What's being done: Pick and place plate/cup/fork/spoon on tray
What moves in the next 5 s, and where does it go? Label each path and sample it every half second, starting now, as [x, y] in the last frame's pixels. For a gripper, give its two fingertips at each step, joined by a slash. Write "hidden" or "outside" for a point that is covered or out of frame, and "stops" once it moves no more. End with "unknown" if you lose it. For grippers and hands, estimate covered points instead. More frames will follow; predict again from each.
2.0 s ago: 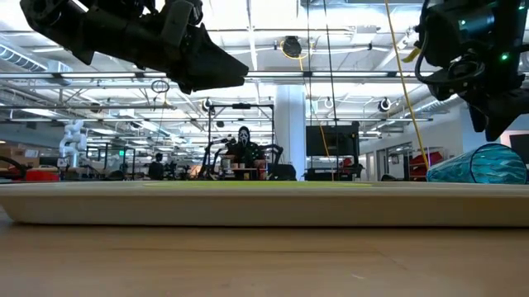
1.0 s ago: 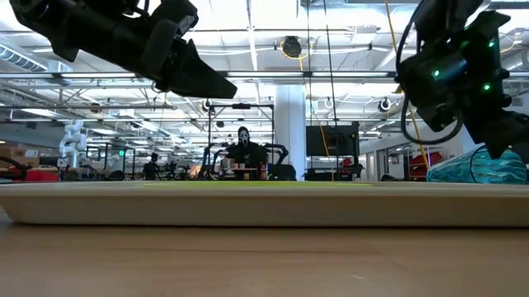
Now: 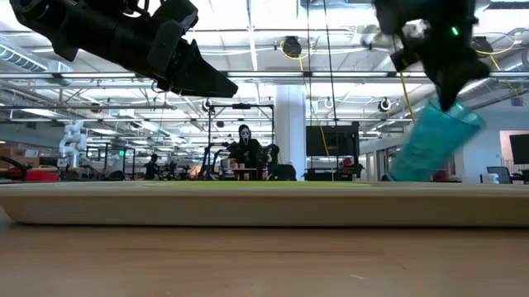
teal textured plastic cup: [435, 144] [364, 97] [345, 106] [299, 117] [266, 107] [263, 100] [336, 124] [360, 134] [353, 136] [342, 138] [342, 138]
robot's left gripper: [235, 93]/[237, 90] [233, 94]/[237, 93] [238, 64]/[240, 74] [217, 55]/[224, 69] [202, 59]/[211, 72] [179, 54]/[191, 67] [159, 38]/[173, 49] [155, 38]/[168, 45] [154, 40]/[168, 45] [161, 40]/[173, 44] [238, 55]/[243, 58]
robot's right gripper: [434, 91]/[434, 91] [378, 64]/[378, 64] [364, 81]/[364, 81] [322, 90]/[322, 90] [288, 86]/[288, 86] [310, 85]/[310, 85] [359, 87]/[359, 87] [389, 106]/[389, 106] [369, 109]/[368, 112] [346, 81]/[346, 87] [359, 63]/[362, 69]

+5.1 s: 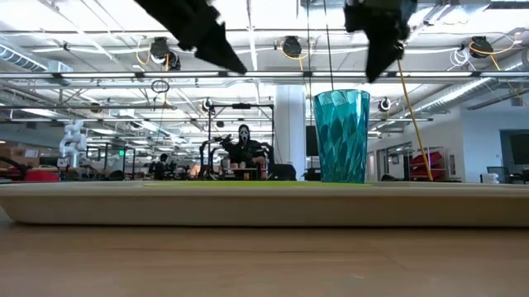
teal textured plastic cup: [342, 138] [342, 138] [342, 138] [338, 137] [330, 129] [285, 115] [222, 113] [204, 118] [185, 124] [177, 138] [180, 139]
robot's left gripper: [242, 68]/[245, 72] [292, 54]/[286, 59] [323, 68]/[319, 70] [325, 99]/[320, 102] [313, 102]/[312, 102] [274, 79]/[274, 79] [208, 81]/[208, 80] [182, 108]/[182, 108] [184, 86]/[184, 86] [176, 107]/[176, 107] [179, 111]/[177, 110]
robot's right gripper: [371, 74]/[373, 79] [420, 118]/[420, 124] [435, 132]/[432, 141] [440, 136]/[436, 145] [436, 134]/[432, 143] [439, 136]/[434, 144] [423, 130]/[419, 138] stops

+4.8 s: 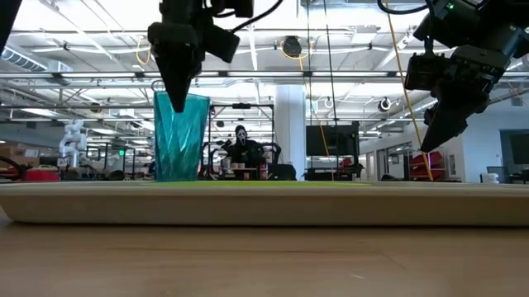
robot's left gripper: [178, 112]/[177, 111] [178, 110]/[176, 109] [179, 86]/[178, 83] [165, 86]/[165, 86] [151, 94]/[153, 95] [163, 87]/[169, 87] [133, 142]/[140, 143] [116, 161]/[138, 163] [123, 174]/[149, 174] [122, 180]/[142, 180] [117, 195]/[133, 197]
robot's right gripper: [426, 132]/[422, 140] [428, 133]/[423, 141] [430, 134]/[425, 142] [430, 134]/[425, 142] [434, 136]/[428, 144] [433, 136]/[428, 144] [434, 142]/[430, 150] [435, 141]/[430, 149] [416, 127]/[410, 136] [417, 124]/[409, 134] [415, 124]/[407, 133]

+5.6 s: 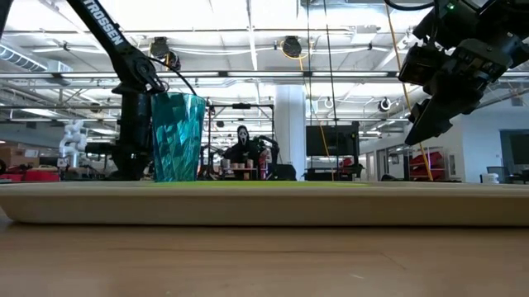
translucent blue plastic fork: hidden hidden [193, 56] [249, 13] [291, 18] [329, 67] [336, 72] [357, 65] [384, 59] [404, 82] [420, 124]
robot's left gripper: [128, 195]/[129, 195] [154, 141]/[155, 141] [199, 52]/[199, 52] [246, 11]/[246, 10] [294, 28]/[295, 26] [329, 68]/[330, 67] [339, 63]/[340, 62] [342, 65]/[344, 64] [415, 43]/[416, 41] [382, 93]/[384, 92] [404, 110]/[405, 109]
robot's right gripper: [415, 125]/[407, 134] [415, 125]/[407, 134] [358, 63]/[355, 75] [338, 18]/[334, 32] [340, 63]/[336, 74] [365, 38]/[360, 50] [372, 22]/[366, 32] [364, 18]/[364, 26] [373, 31]/[372, 36] [415, 1]/[410, 13] [421, 22]/[412, 35]

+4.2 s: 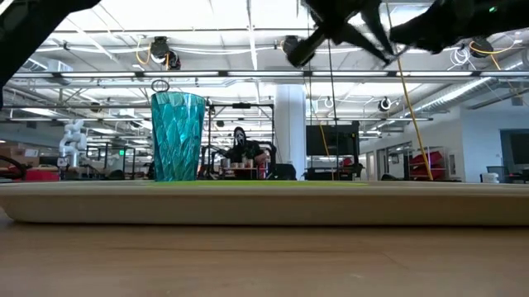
translucent blue plastic fork: [395, 56] [410, 99] [426, 141] [379, 171] [393, 173] [384, 181] [381, 185] stops
robot's left gripper: [387, 59]/[389, 58] [394, 88]/[396, 87] [398, 135]/[399, 134] [370, 163]/[375, 161] [378, 157]/[392, 151] [394, 146]/[415, 133] [421, 40]/[439, 25] outside outside outside [202, 29]/[203, 22]
robot's right gripper: [393, 19]/[392, 25] [416, 11]/[410, 23] [423, 24]/[414, 37] [430, 26]/[419, 40] [448, 15]/[431, 34] [453, 18]/[435, 38] [453, 19]/[435, 39] [414, 9]/[403, 25] outside [374, 29]/[375, 41] [335, 90]/[343, 98]

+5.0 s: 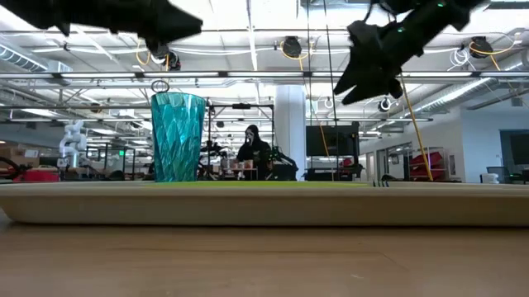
robot's left gripper: [202, 29]/[203, 22] [195, 57]/[195, 51] [193, 65]/[191, 61] [191, 72]/[188, 70] [190, 78]/[186, 77] stops
robot's right gripper: [335, 90]/[343, 98] [358, 125]/[374, 134] [383, 162]/[407, 168] [377, 177]/[395, 181] [385, 179]/[403, 181] [382, 187]/[400, 190] [372, 185]/[390, 189] [369, 184]/[387, 188] [371, 184]/[388, 189] [379, 187]/[396, 190] [384, 189]/[401, 192]

